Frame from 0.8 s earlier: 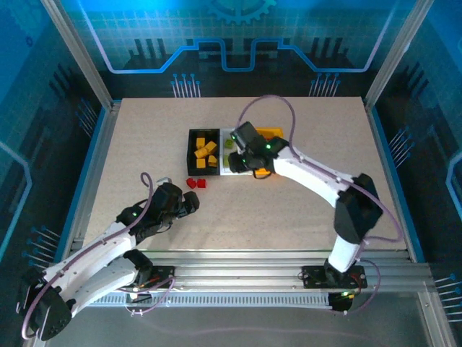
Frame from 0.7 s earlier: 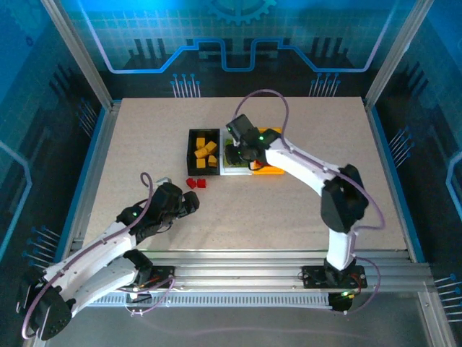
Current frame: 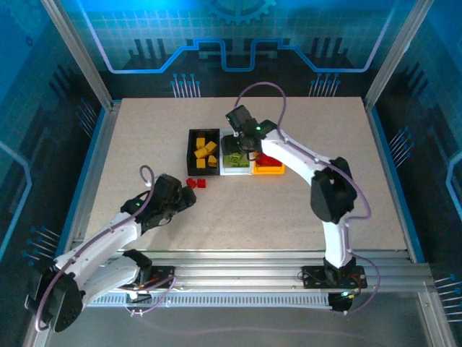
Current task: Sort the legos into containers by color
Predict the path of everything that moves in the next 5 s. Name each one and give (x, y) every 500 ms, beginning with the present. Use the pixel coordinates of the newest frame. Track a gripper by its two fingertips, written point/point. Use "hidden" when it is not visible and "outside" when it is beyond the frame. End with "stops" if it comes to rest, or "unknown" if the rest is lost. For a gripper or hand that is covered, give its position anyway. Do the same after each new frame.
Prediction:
red lego brick: (191, 183) hidden hidden hidden hidden hidden hidden (260, 145) stops
robot's left gripper: (169, 206)/(189, 195) (182, 184)/(196, 177) (182, 182)/(192, 176) (184, 183)/(190, 179) (185, 190)/(189, 188) (239, 154)/(244, 152) (256, 143)/(271, 140) (221, 164)/(245, 162) (195, 188)/(216, 187) (193, 185)/(209, 184) (199, 186)/(207, 186)
robot's right gripper: (227, 148)/(244, 145) (237, 167)/(253, 164) (240, 165)/(256, 163) (241, 164)/(257, 162) (249, 165)/(265, 163) (276, 172)/(292, 173) (281, 175)/(298, 177) (277, 176)/(296, 177) stops

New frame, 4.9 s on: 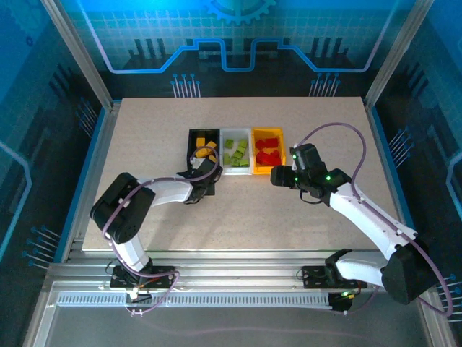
red lego brick: hidden hidden hidden (283, 189) hidden hidden hidden hidden (271, 150) stops
robot's left gripper: (197, 185)/(205, 185) (231, 174)/(241, 174) (259, 153)/(273, 153) (223, 170)/(247, 169) (197, 187)/(222, 184) (186, 193)/(211, 189) (181, 194)/(206, 189) (157, 171)/(183, 160) (136, 153)/(162, 148) (142, 164)/(167, 161) (143, 163)/(167, 160)
robot's right gripper: (275, 175)/(294, 177) (278, 175)/(297, 177) (282, 177)/(301, 180) (275, 186)/(294, 188) (282, 189)/(292, 190) (269, 161)/(277, 161) (258, 141)/(274, 142) (275, 143)/(298, 147) (284, 149)/(310, 155) (301, 153)/(327, 160) (311, 153)/(338, 155)

